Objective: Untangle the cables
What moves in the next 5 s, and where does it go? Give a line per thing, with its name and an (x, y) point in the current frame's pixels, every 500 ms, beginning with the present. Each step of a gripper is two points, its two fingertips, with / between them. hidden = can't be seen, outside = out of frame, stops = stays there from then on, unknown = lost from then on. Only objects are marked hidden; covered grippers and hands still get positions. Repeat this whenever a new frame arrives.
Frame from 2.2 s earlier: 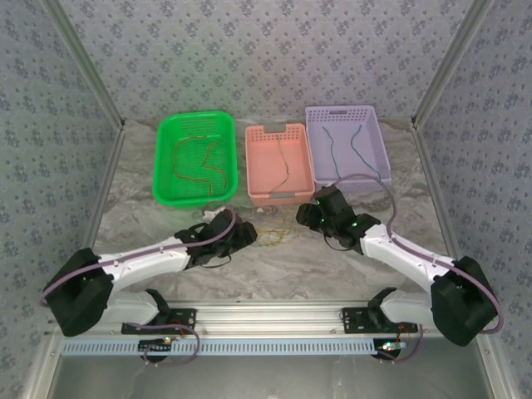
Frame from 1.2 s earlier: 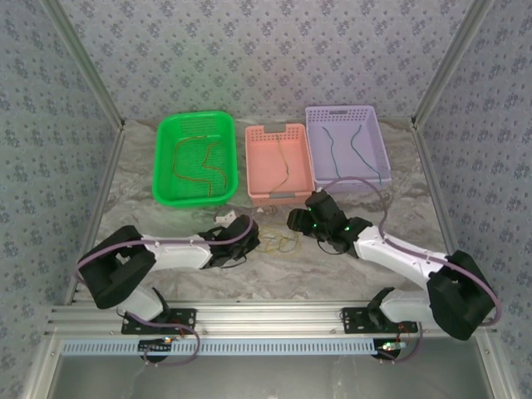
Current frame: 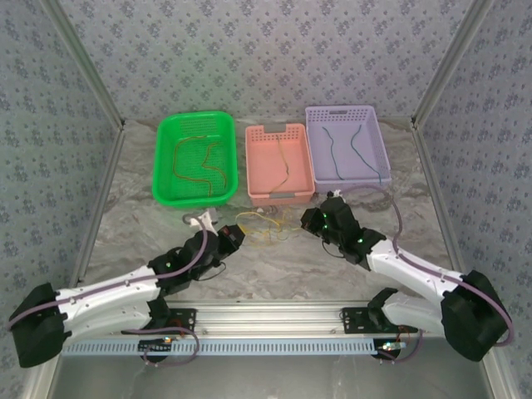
short yellow cable: (268, 226) (268, 245) (269, 253) (273, 256) (273, 255) (273, 255) (273, 253) (274, 252) (274, 254) (276, 249) (273, 240)
long yellow cable: (265, 229) (263, 248) (263, 258) (266, 262) (266, 262) (266, 262) (267, 262) (268, 263) (268, 265) (264, 254) (252, 245)
robot's left gripper: (241, 228)/(241, 228) (235, 238)/(238, 235) (232, 228)/(245, 226) (257, 229)/(272, 243) (278, 233)/(287, 253) (281, 232)/(287, 246) (280, 225)/(289, 241) (281, 229)/(289, 249) (284, 234)/(285, 236) (245, 206)/(245, 206) (194, 231)/(194, 231)
robot's right gripper: (305, 215)/(306, 215) (299, 219)/(300, 219) (294, 220)/(295, 220) (292, 218)/(293, 217) (289, 217)/(290, 217) (288, 217)/(289, 217) (288, 217)/(289, 217) (288, 217)/(289, 217) (288, 217)/(288, 217) (303, 213)/(303, 213) (315, 209)/(315, 209)

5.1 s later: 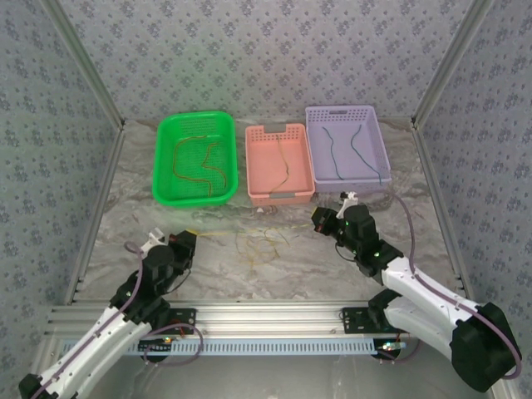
short yellow cable: (273, 239) (273, 230) (273, 221) (273, 219) (273, 222) (282, 218) (298, 209) (288, 178) (286, 166) (281, 166) (275, 159)
long yellow cable: (249, 243) (252, 235) (255, 227) (255, 227) (254, 231) (252, 234) stops
robot's left gripper: (193, 232)/(193, 232) (190, 239)/(190, 233) (219, 205)/(235, 201) (262, 219)/(281, 229) (273, 224)/(284, 239) (250, 222)/(257, 228) (226, 220)/(244, 228) (249, 190)/(268, 188) (280, 192)/(291, 184) (287, 185)/(288, 184) (261, 169)/(261, 169)
robot's right gripper: (315, 210)/(316, 210) (313, 199)/(313, 199) (291, 182)/(292, 182) (288, 185)/(289, 184) (288, 185)/(289, 185) (323, 173)/(323, 173) (342, 168)/(343, 168) (335, 162)/(336, 163) (330, 169)/(331, 170) (327, 176)/(328, 177) (337, 173)/(346, 183)

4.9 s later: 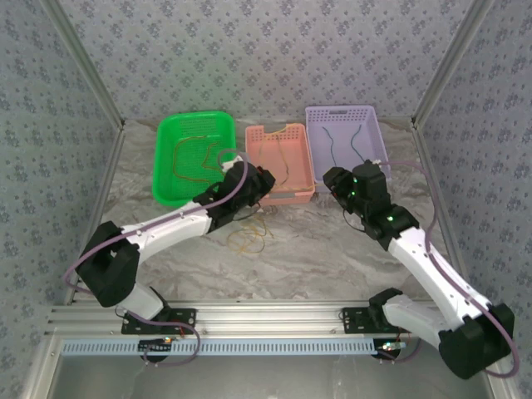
short yellow cable: (276, 163) (269, 141) (271, 152) (272, 163) (273, 169) stops
long yellow cable: (250, 235) (250, 235) (250, 235) (250, 235) (250, 235) (250, 235) (250, 235) (250, 235) (250, 235) (250, 235) (257, 222)
robot's left gripper: (271, 177)/(271, 177) (251, 144)/(251, 144) (255, 154)/(255, 154) (259, 163)/(259, 163) (257, 159)/(271, 159) (244, 169)/(254, 168) (215, 251)/(223, 249) (229, 246)/(236, 242) (222, 247)/(231, 241) (232, 243)/(232, 243) (244, 196)/(244, 196)
robot's right gripper: (328, 174)/(336, 184) (347, 176)/(359, 184) (338, 178)/(350, 186) (338, 179)/(351, 185) (333, 180)/(347, 187) (313, 198)/(327, 201) (278, 239)/(290, 238) (274, 242)/(286, 241) (273, 241)/(285, 240) (273, 241)/(285, 240) (286, 222)/(297, 222)

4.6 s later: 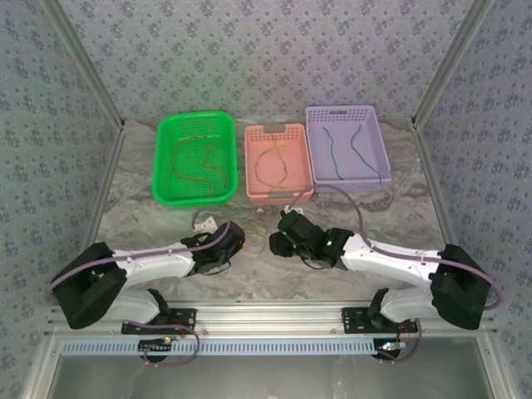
long yellow cable: (250, 235) (259, 219) (265, 209) (268, 218) (273, 218) (295, 219) (315, 222) (319, 226) (319, 229) (304, 218) (234, 195)
robot's left gripper: (232, 242)/(232, 242) (246, 183)/(246, 183) (257, 157)/(257, 157) (274, 170)/(274, 170) (289, 174)/(289, 174) (265, 194)/(277, 195) (230, 239)/(239, 237) (279, 224)/(292, 221) (293, 222)/(296, 221) (265, 205)/(265, 205) (142, 193)/(142, 193)
robot's right gripper: (273, 241)/(285, 239) (291, 217)/(303, 217) (296, 201)/(307, 201) (284, 164)/(288, 175) (293, 154)/(293, 154) (346, 149)/(346, 150) (360, 167)/(360, 168) (357, 193)/(357, 193) (357, 198)/(358, 199) (364, 198)/(365, 198) (396, 183)/(396, 183)

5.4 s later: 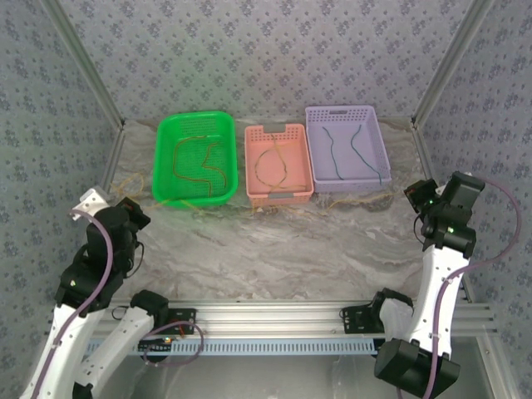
long yellow cable: (234, 200) (243, 175) (237, 123) (263, 104) (276, 130) (280, 154) (280, 163) stops
robot's left gripper: (127, 199)/(127, 199) (158, 132)/(158, 132) (187, 63)/(187, 63) (234, 42)/(234, 42) (265, 94)/(265, 94) (275, 126)/(275, 126) (270, 139)/(270, 139) (257, 135)/(273, 133) (180, 149)/(198, 138) (131, 226)/(158, 207) (139, 217)/(169, 209)
robot's right gripper: (414, 187)/(414, 187) (398, 192)/(399, 192) (339, 177)/(340, 177) (299, 148)/(299, 148) (282, 161)/(282, 161) (275, 169)/(276, 169) (277, 157)/(289, 161) (298, 146)/(314, 150) (359, 172)/(388, 185) (383, 208)/(413, 222) (368, 204)/(398, 211)

